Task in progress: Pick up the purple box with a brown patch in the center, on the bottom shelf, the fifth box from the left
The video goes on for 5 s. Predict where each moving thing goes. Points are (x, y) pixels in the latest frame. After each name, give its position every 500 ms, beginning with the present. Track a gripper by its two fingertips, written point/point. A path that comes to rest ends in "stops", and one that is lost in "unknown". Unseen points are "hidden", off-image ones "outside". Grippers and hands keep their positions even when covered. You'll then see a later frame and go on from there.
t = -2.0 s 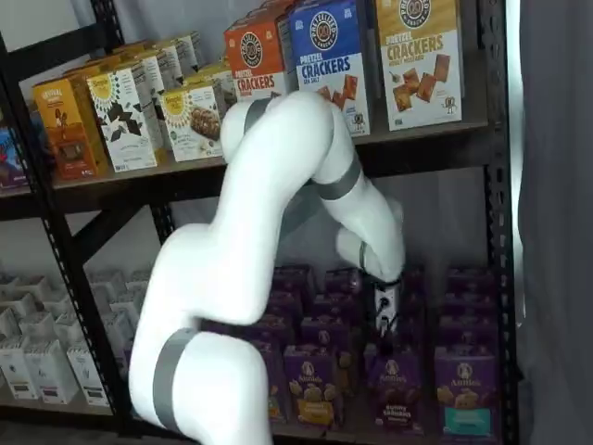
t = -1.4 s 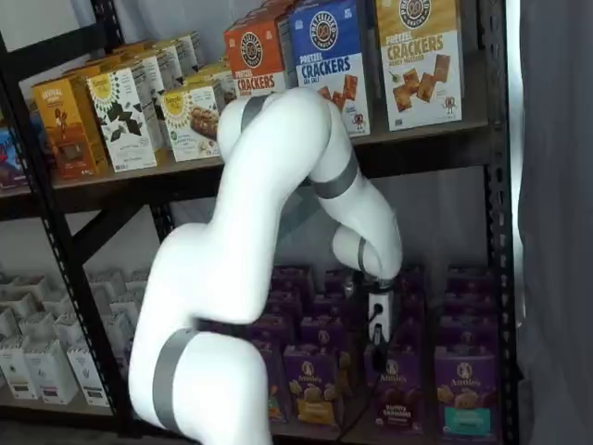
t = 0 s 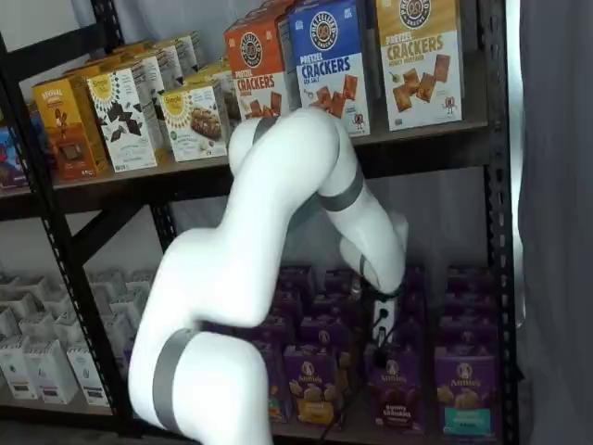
gripper: (380, 362)/(383, 331) (387, 367)/(391, 336) (388, 369)/(391, 337) (382, 368)/(386, 337) (385, 371)/(389, 338) (391, 369)/(394, 339) (395, 374)/(397, 349) (396, 374)/(398, 352) (395, 374)/(397, 354) (394, 375)/(396, 357) (392, 372)/(393, 360)

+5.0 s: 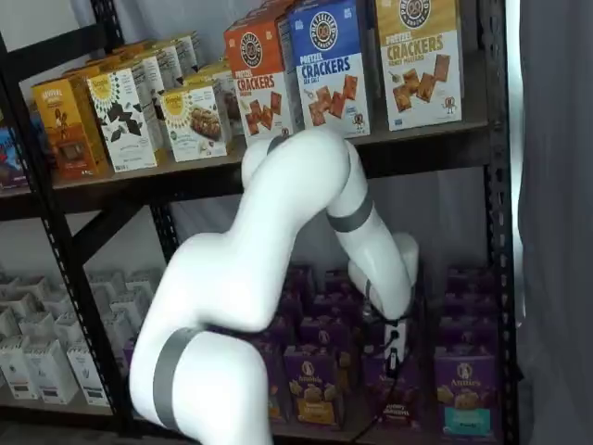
purple Annie's chocolate Bunny Grahams box: (393, 387) (394, 387) (395, 387) (396, 388) (394, 390) (393, 394) (392, 395) (391, 394) (389, 390) (383, 385) (371, 380)
gripper: (392, 372)/(393, 360) (394, 373)/(395, 362) (396, 369)/(397, 358) (395, 372)/(396, 360) (394, 373)/(395, 362) (393, 379)/(394, 367) (393, 381)/(394, 369) (389, 380)/(390, 368) (388, 373)/(389, 360) (384, 364)/(385, 350) (372, 361)/(374, 348)

